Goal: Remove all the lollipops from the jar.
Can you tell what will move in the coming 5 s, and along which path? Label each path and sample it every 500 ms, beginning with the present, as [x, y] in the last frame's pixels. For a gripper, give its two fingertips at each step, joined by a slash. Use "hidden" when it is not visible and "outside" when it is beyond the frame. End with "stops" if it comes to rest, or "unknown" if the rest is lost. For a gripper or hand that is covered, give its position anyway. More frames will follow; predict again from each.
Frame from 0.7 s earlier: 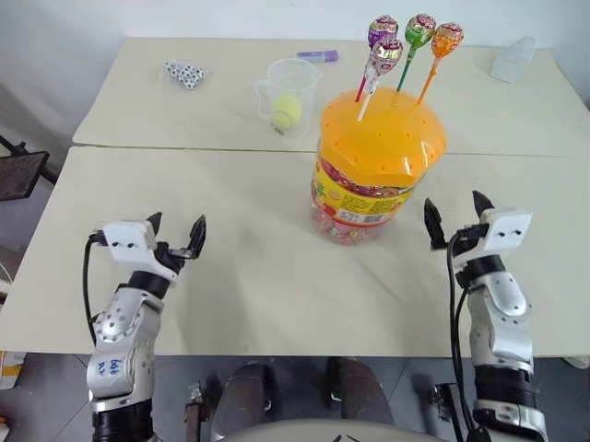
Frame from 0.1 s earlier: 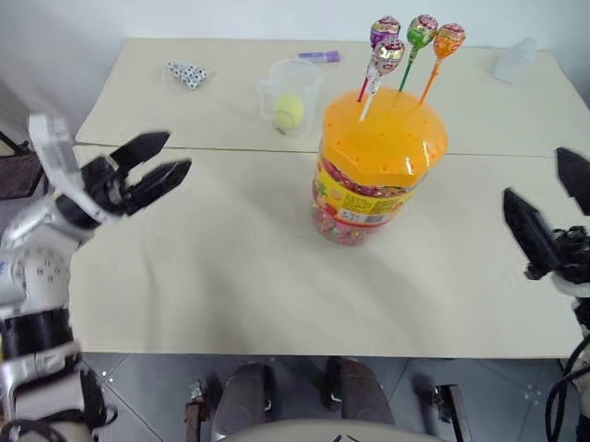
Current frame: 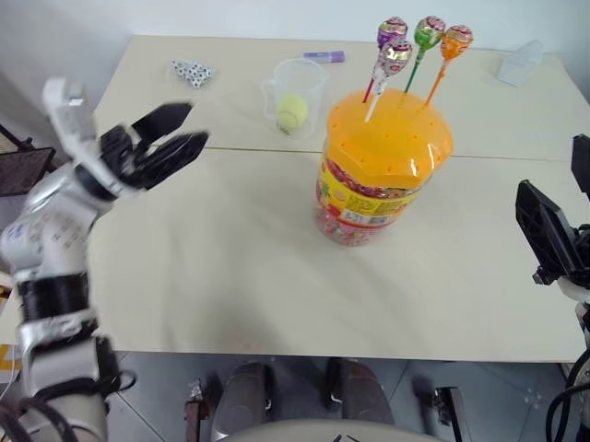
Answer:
purple lollipop: [384, 53] [385, 52] [385, 50] [335, 92] [222, 214] [181, 269] [181, 275] hidden [172, 281] [176, 279] [177, 280]
white and pink lollipop: [388, 73] [389, 72] [390, 70] [390, 70] [394, 71] [391, 72] [389, 70] [376, 49] [252, 123] [166, 226] [168, 250]
left gripper: [193, 104]/[209, 134] [269, 91]/[281, 110] [346, 77]/[352, 87] [328, 111]/[332, 116] [216, 224]/[219, 228] [195, 213]/[200, 229] [304, 100]/[310, 131] [387, 53]/[393, 68] [270, 131]/[274, 135] [172, 228]/[180, 236] [157, 177]/[168, 203]
right gripper: [524, 180]/[579, 134] [531, 183]/[584, 138] [537, 185]/[588, 141] [512, 212]/[553, 164] [447, 276]/[460, 213] [443, 261]/[462, 197] [492, 206]/[541, 154] [505, 212]/[559, 164] [445, 274]/[468, 206] [409, 307]/[412, 235] [435, 189]/[459, 143]

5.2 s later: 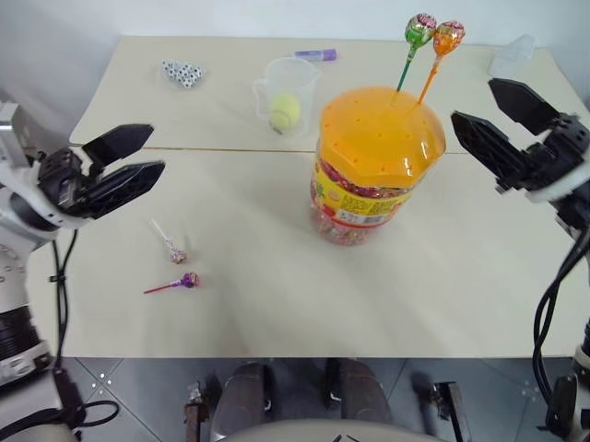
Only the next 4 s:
orange lollipop: [442, 55] [435, 51] [463, 105] [509, 198] [507, 250] [506, 270] [502, 267] [500, 265] [497, 263]
green lollipop: [416, 46] [407, 42] [410, 41] [415, 41] [413, 41] [419, 41] [439, 85] [472, 158] [506, 232]
left gripper: [154, 127]/[165, 163] [185, 124]/[198, 159] [212, 145]/[221, 188] [247, 180]/[249, 233] [251, 185]/[254, 239] [209, 135]/[220, 174] [222, 144]/[233, 183] [242, 173]/[250, 218] [263, 201]/[268, 253]
right gripper: [452, 113]/[490, 80] [409, 103]/[439, 76] [437, 140]/[453, 126] [498, 214]/[503, 209] [491, 259]/[505, 247] [442, 143]/[464, 111] [420, 119]/[440, 92] [461, 181]/[474, 165] [502, 244]/[507, 238]

